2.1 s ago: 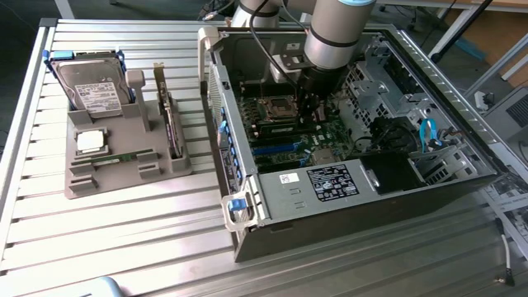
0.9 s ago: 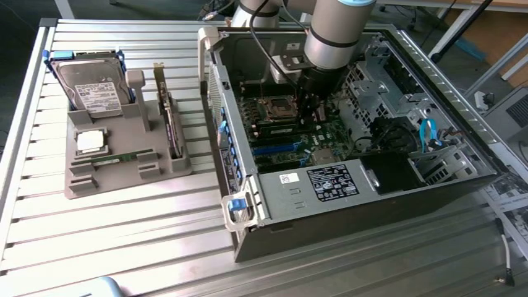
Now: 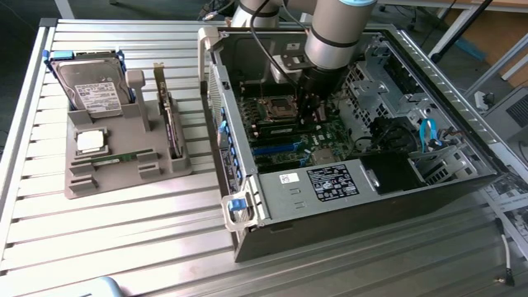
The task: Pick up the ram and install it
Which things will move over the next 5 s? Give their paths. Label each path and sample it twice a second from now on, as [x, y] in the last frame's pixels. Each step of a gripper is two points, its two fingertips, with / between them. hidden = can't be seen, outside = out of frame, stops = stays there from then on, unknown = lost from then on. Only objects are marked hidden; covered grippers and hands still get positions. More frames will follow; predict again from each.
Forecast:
black robot gripper: [299, 126]/[299, 123] [300, 126]/[299, 123] [301, 125]/[300, 122] [301, 123]/[300, 120] [302, 121]/[301, 118] [302, 119]/[301, 116] [303, 117]/[302, 113] [304, 115]/[303, 111] [304, 113]/[304, 109] [305, 111]/[304, 107] [306, 108]/[305, 105]

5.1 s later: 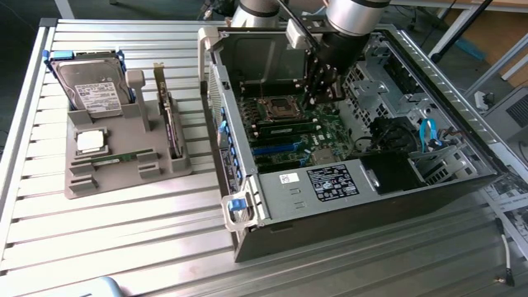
black robot gripper: [306, 108]/[305, 105] [307, 107]/[306, 103] [308, 105]/[307, 102] [309, 104]/[308, 100] [309, 102]/[309, 99] [309, 102]/[309, 99] [310, 101]/[309, 98] stops

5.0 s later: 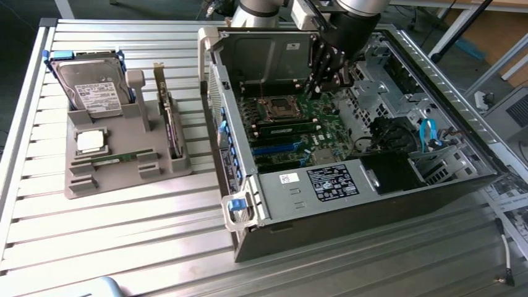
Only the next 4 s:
black robot gripper: [311, 98]/[310, 95] [311, 98]/[310, 94] [311, 97]/[310, 94] [314, 97]/[313, 94] [317, 96]/[316, 93] [321, 96]/[320, 92] [327, 96]/[326, 92] [333, 96]/[332, 92] [334, 96]/[333, 92]

